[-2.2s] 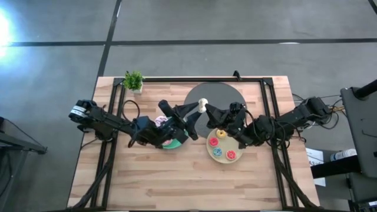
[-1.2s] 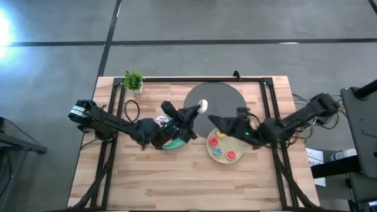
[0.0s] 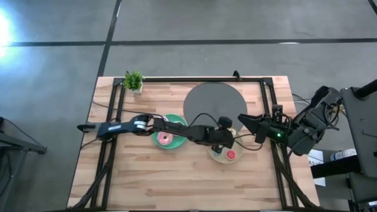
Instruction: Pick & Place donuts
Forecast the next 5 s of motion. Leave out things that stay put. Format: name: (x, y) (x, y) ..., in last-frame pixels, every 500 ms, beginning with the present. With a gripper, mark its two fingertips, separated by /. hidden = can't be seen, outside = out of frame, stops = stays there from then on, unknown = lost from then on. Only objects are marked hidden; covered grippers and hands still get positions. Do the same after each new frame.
robot's left gripper: (229, 132)/(229, 133) (228, 136)/(228, 136) (228, 135)/(226, 141) (215, 149)/(212, 156) (199, 143)/(196, 149) (178, 123)/(177, 128) (171, 116)/(167, 119) (155, 116)/(151, 120) (143, 120)/(140, 125) (149, 128)/(146, 132) (147, 139)/(143, 143)
robot's right gripper: (238, 117)/(240, 116) (241, 115)/(243, 113) (242, 115)/(243, 113) (242, 119)/(244, 116) (245, 123)/(247, 120) (251, 123)/(252, 119) (261, 125)/(258, 120) (241, 118)/(241, 113) (245, 120)/(244, 116) (239, 121)/(240, 116) (237, 124)/(238, 119)

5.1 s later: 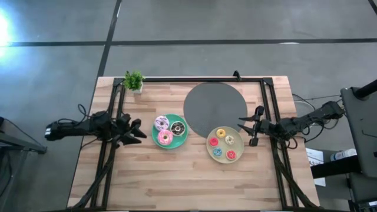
robot's right gripper: (237, 124)/(238, 119) (241, 111)/(243, 107) (249, 98)/(252, 95) (249, 99)/(251, 96) (245, 108)/(246, 104) (239, 126)/(239, 121) stops

